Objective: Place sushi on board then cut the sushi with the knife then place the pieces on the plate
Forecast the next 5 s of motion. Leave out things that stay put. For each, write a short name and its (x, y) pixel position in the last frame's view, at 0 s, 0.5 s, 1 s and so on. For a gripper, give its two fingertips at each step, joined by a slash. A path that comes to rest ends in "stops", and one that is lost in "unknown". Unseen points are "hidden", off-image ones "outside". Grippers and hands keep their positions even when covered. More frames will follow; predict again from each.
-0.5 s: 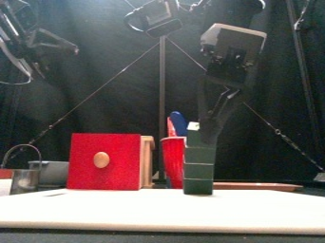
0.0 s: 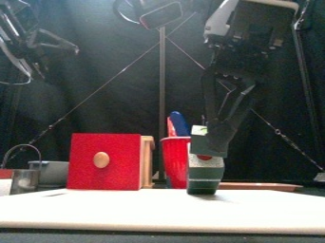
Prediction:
green toy sushi roll: (207, 162) (207, 170) (208, 178) (208, 181) stops
robot's left gripper: (71, 50)/(70, 49) (72, 52)/(72, 51) (73, 53)/(72, 52) (72, 54)/(72, 53) (72, 57)/(72, 56) (72, 60)/(72, 59) (74, 65)/(73, 64) (73, 70)/(73, 69) (74, 71)/(73, 70) stops
robot's right gripper: (213, 125)/(208, 119) (211, 123)/(207, 117) (200, 98)/(202, 105) (198, 78)/(205, 91) (193, 88)/(200, 99) (200, 113)/(204, 123) (180, 118)/(181, 128) (175, 118)/(176, 129) (173, 110)/(173, 120) (174, 117)/(175, 126) (173, 110)/(173, 121)

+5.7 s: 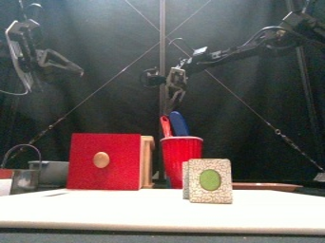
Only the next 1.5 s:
robot's right gripper: (168, 103)/(167, 114) (167, 108)/(167, 119) (165, 110)/(164, 121) (165, 113)/(164, 125)

